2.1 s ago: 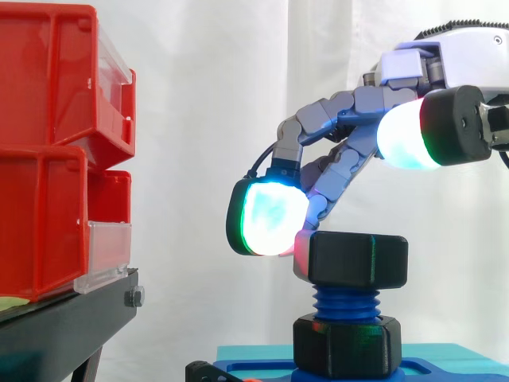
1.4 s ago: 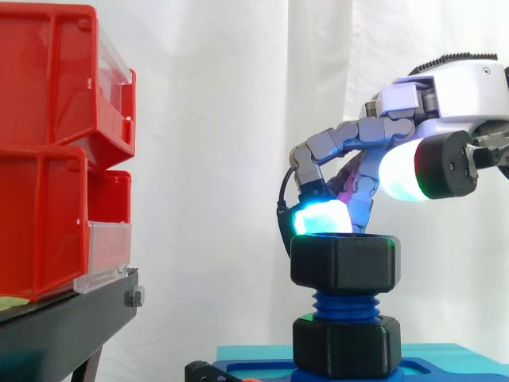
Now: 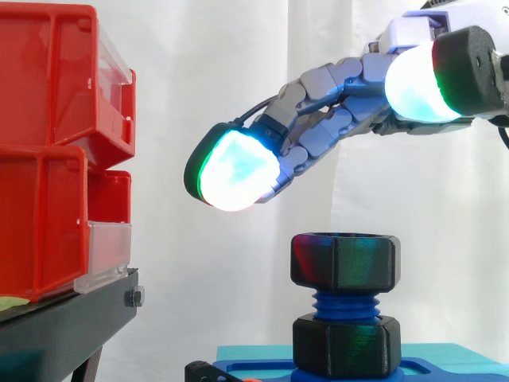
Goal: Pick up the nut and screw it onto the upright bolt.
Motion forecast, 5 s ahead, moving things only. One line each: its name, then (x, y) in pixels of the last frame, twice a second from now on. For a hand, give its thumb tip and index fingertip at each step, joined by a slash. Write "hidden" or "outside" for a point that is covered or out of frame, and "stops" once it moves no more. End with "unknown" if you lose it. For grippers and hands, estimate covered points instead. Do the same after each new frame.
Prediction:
robot hand with glowing fingertips: (387, 86)/(226, 206) (393, 121)/(244, 239) (398, 153)/(269, 265) (393, 169)/(317, 264) (392, 159)/(319, 257) (393, 130)/(291, 245) (394, 103)/(267, 236) (395, 120)/(278, 245) (393, 146)/(318, 250) (389, 164)/(351, 252) (380, 142)/(287, 251)

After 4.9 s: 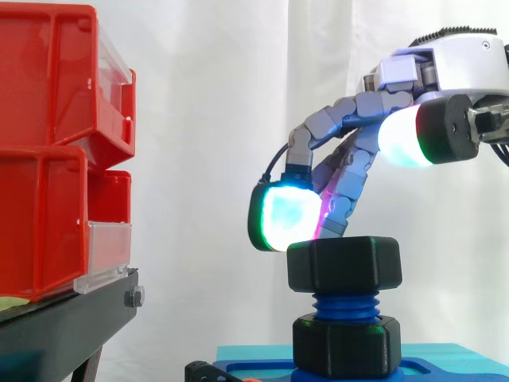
black hex nut: (344, 265) (345, 265) (349, 265) (352, 266) (350, 268) (346, 270) (345, 271) (345, 271) (344, 273) stops
robot hand with glowing fingertips: (380, 139)/(292, 247) (378, 152)/(268, 264) (378, 162)/(262, 275) (380, 172)/(291, 278) (378, 162)/(301, 263) (370, 136)/(295, 236) (366, 130)/(262, 236) (371, 144)/(265, 258) (372, 143)/(292, 250) (372, 138)/(322, 234) (372, 133)/(352, 219)

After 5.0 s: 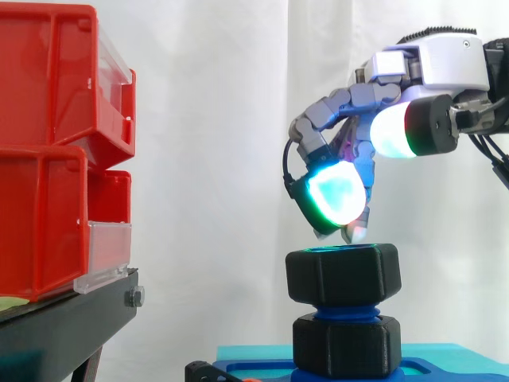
robot hand with glowing fingertips: (372, 133)/(352, 219) (373, 133)/(299, 225) (374, 132)/(247, 231) (389, 166)/(250, 266) (389, 178)/(275, 273) (394, 202)/(352, 280) (389, 183)/(321, 272) (384, 164)/(291, 263) (383, 159)/(284, 259) (387, 173)/(311, 263) (388, 165)/(321, 254)

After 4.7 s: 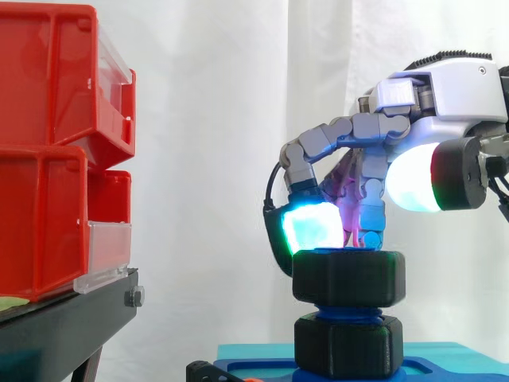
robot hand with glowing fingertips: (388, 179)/(322, 264) (388, 156)/(321, 247) (388, 141)/(300, 238) (390, 146)/(267, 244) (397, 160)/(262, 252) (402, 175)/(263, 259) (404, 189)/(298, 271) (397, 180)/(345, 260) (380, 154)/(313, 234) (375, 155)/(259, 237) (380, 167)/(257, 249)

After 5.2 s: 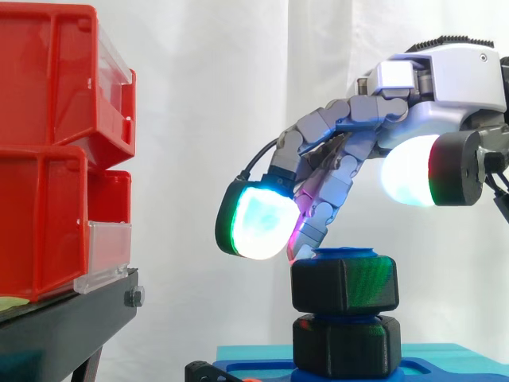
robot hand with glowing fingertips: (383, 172)/(260, 255) (389, 185)/(270, 268) (392, 194)/(297, 275) (390, 191)/(341, 265) (382, 165)/(336, 246) (371, 136)/(263, 213) (371, 125)/(233, 209) (381, 144)/(238, 230) (390, 162)/(243, 250) (395, 182)/(258, 270) (396, 194)/(289, 284)

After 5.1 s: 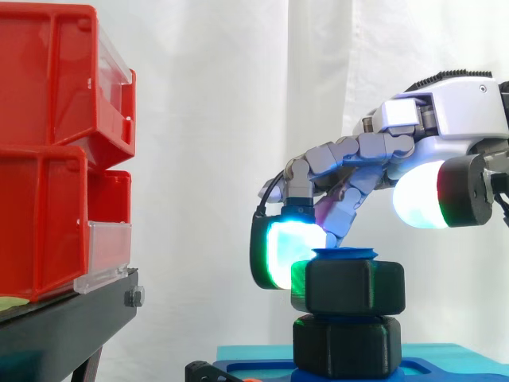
robot hand with glowing fingertips: (395, 196)/(297, 286) (393, 194)/(354, 273) (384, 165)/(307, 244) (377, 142)/(246, 224) (387, 172)/(238, 254) (399, 201)/(251, 286) (406, 222)/(270, 307) (402, 230)/(314, 308) (397, 238)/(357, 309) (383, 197)/(278, 275) (382, 189)/(243, 265)

